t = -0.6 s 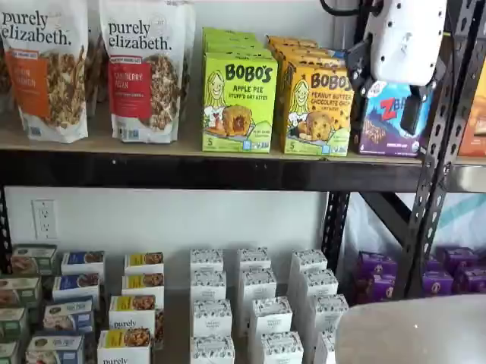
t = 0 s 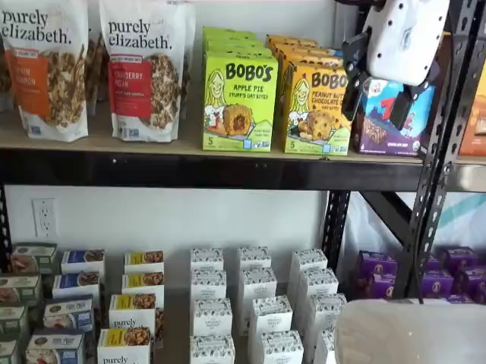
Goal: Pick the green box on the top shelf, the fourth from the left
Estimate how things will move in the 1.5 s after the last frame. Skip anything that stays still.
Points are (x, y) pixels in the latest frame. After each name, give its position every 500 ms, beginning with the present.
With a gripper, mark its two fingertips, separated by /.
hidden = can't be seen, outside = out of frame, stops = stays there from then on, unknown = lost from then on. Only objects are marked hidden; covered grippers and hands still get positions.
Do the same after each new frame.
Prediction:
white robot gripper with black fingers: (349, 118)/(396, 127) (341, 113)/(389, 122) (327, 103)/(372, 116) (314, 96)/(359, 111)

